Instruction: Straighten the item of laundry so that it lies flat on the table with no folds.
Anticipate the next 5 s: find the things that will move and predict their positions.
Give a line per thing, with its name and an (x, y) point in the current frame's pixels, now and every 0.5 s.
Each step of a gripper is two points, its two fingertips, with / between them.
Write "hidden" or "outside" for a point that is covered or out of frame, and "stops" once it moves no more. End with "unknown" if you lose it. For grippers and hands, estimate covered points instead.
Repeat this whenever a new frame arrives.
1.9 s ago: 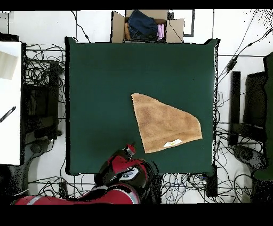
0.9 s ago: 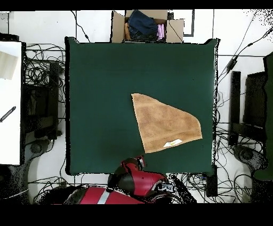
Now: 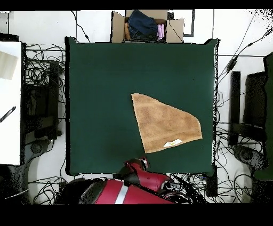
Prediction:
gripper: (136, 159)/(143, 157) (138, 161)/(145, 160) (137, 163)/(144, 161) (136, 164)/(143, 162) (135, 166)/(143, 164) (136, 163)/(144, 161) (135, 165)/(143, 163) (135, 168)/(142, 166) (135, 167)/(142, 165) (134, 160)/(141, 158) (135, 159)/(142, 157)

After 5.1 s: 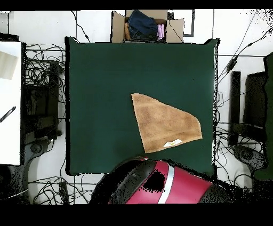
gripper: (135, 159)/(142, 157) (136, 159)/(143, 157) (135, 159)/(143, 157) (135, 159)/(142, 157) (135, 157)/(142, 155) (135, 155)/(142, 152) (137, 152)/(144, 150) (139, 151)/(146, 149) (142, 149)/(149, 147) (142, 150)/(149, 148) (139, 152)/(146, 149)

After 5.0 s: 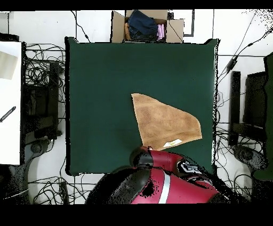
gripper: (139, 152)/(146, 149) (139, 152)/(146, 149) (139, 152)/(146, 149) (139, 152)/(146, 149) (139, 152)/(146, 149) (140, 152)/(146, 149) (140, 152)/(146, 149) (142, 151)/(142, 151) (142, 151)/(142, 151) (141, 151)/(141, 151) (135, 156)/(135, 156)

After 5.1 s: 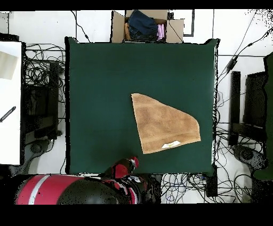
gripper: (134, 156)/(134, 156) (136, 160)/(136, 160) (138, 162)/(138, 162) (137, 162)/(137, 162) (137, 162)/(137, 162) (137, 162)/(137, 162) (136, 162)/(136, 162) (129, 170)/(129, 170) (123, 175)/(123, 175) stops

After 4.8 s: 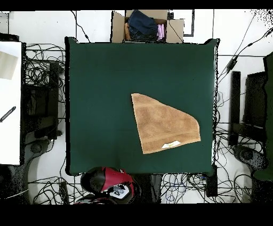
gripper: (122, 174)/(122, 174) (122, 174)/(122, 174) (122, 174)/(122, 174) (123, 174)/(123, 174) (118, 175)/(123, 174) (115, 177)/(121, 175) (116, 178)/(123, 175) (119, 175)/(127, 174) (118, 175)/(125, 174) stops

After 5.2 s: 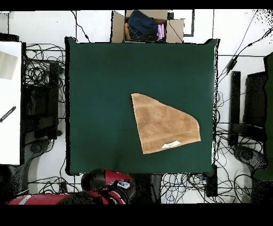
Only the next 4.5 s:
gripper: (115, 178)/(122, 176) (113, 176)/(120, 174) (114, 173)/(121, 171) (114, 173)/(121, 170) (114, 173)/(121, 170) (114, 171)/(121, 169) (111, 165)/(118, 162) (108, 163)/(115, 161) (108, 161)/(116, 159) (109, 160)/(116, 157)

